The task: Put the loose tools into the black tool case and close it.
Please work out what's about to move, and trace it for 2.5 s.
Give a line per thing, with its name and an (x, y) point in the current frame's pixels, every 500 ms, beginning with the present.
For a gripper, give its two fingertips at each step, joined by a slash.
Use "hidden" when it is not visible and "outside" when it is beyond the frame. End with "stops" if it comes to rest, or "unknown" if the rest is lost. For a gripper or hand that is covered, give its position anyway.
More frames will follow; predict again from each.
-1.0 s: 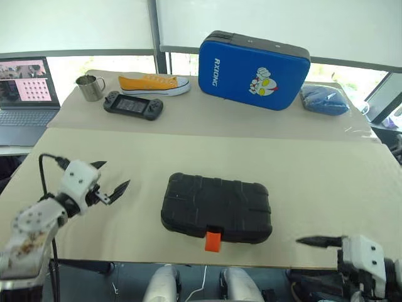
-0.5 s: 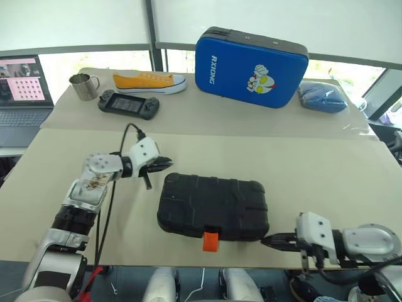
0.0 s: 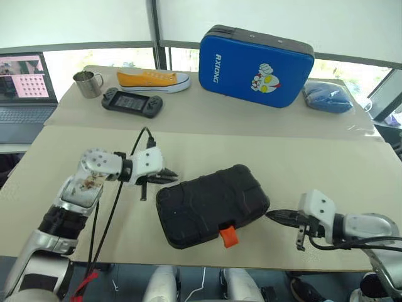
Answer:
black tool case with orange latch: (212, 206) (210, 206) (205, 204) (203, 203) (203, 200) (197, 201)
left gripper: (178, 176)/(178, 180) (199, 202)/(197, 206) (199, 200)/(198, 204) (203, 199)/(202, 203) (209, 198)/(207, 202) (155, 182)/(158, 204)
right gripper: (266, 213)/(266, 216) (240, 233)/(240, 237) (221, 237)/(221, 239) (218, 232)/(218, 235) (213, 215)/(214, 218) (291, 201)/(290, 226)

